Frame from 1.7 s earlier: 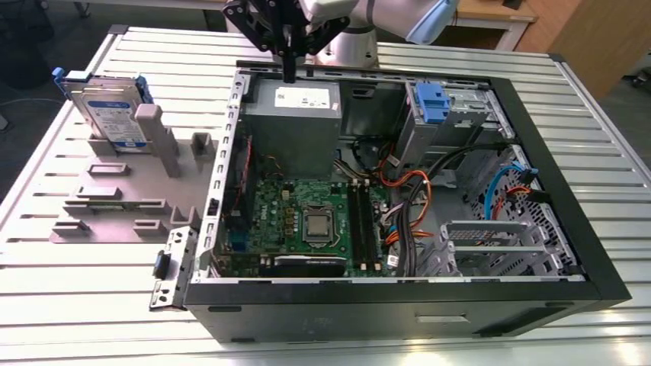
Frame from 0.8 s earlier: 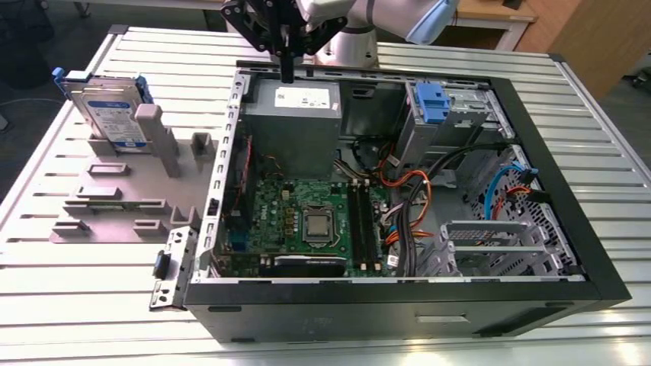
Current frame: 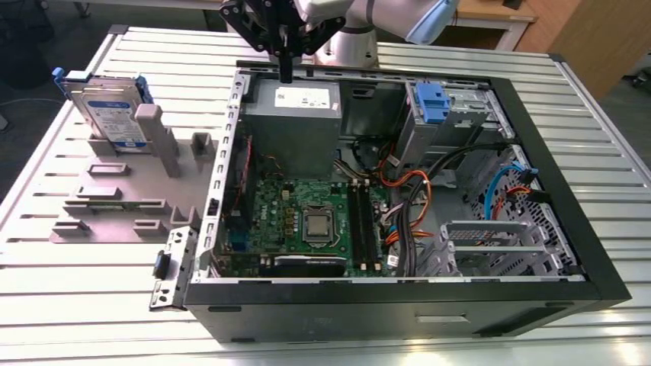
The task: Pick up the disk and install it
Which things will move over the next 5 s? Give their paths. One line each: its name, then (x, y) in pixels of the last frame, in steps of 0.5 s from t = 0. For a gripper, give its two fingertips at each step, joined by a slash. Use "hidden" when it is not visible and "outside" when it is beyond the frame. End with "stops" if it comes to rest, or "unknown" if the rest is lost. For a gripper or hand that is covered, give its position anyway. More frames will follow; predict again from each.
gripper: (291, 80)/(290, 80) (290, 80)/(289, 80) (289, 80)/(288, 80) (288, 80)/(287, 80) (286, 80)/(286, 80) (286, 80)/(285, 80) (284, 80)/(283, 80) (283, 80)/(283, 80) (282, 80)/(282, 80) (281, 81)/(281, 81) (276, 82)/(276, 82)

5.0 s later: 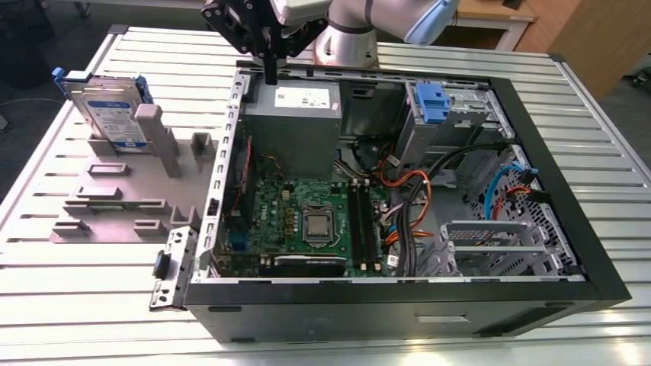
gripper: (276, 82)/(276, 82) (275, 82)/(275, 82) (273, 81)/(273, 81) (271, 81)/(271, 81) (269, 81)/(269, 81) (268, 81)/(268, 81) (268, 81)/(267, 81) (266, 81)/(265, 81) (264, 81)/(263, 81) stops

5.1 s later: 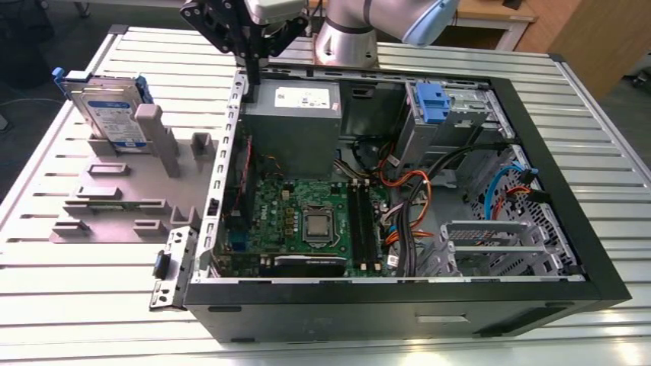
gripper: (260, 81)/(260, 81) (259, 81)/(259, 81) (259, 81)/(259, 81) (259, 81)/(259, 81) (259, 81)/(259, 81) (259, 81)/(258, 81) (257, 81)/(257, 81) (256, 81)/(255, 81) (256, 81)/(255, 81) (253, 81)/(252, 81) (246, 81)/(246, 81)

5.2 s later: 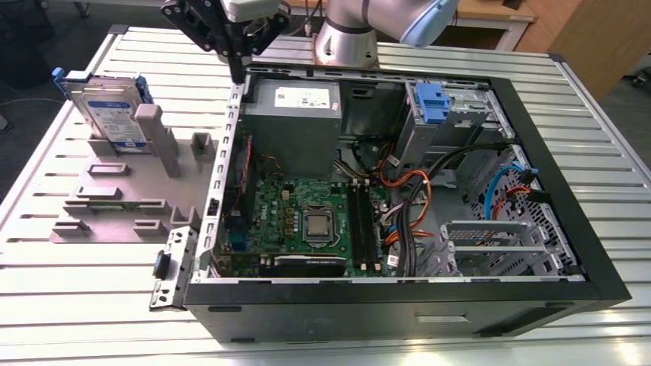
gripper: (245, 80)/(244, 80) (240, 79)/(239, 79) (232, 78)/(232, 78) (232, 78)/(231, 78) (228, 78)/(228, 78) (223, 78)/(222, 78) (221, 78)/(220, 78) stops

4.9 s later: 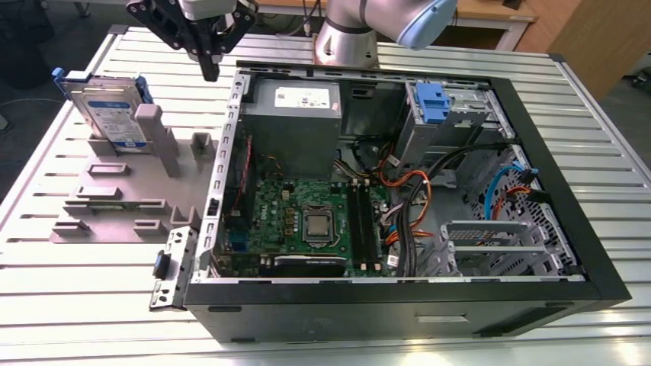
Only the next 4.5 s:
gripper: (217, 78)/(217, 78) (215, 78)/(215, 78) (210, 79)/(210, 78) (205, 79)/(204, 79) (196, 78)/(196, 78) (189, 77)/(188, 77) (179, 76)/(178, 76) (170, 75)/(170, 75) stops

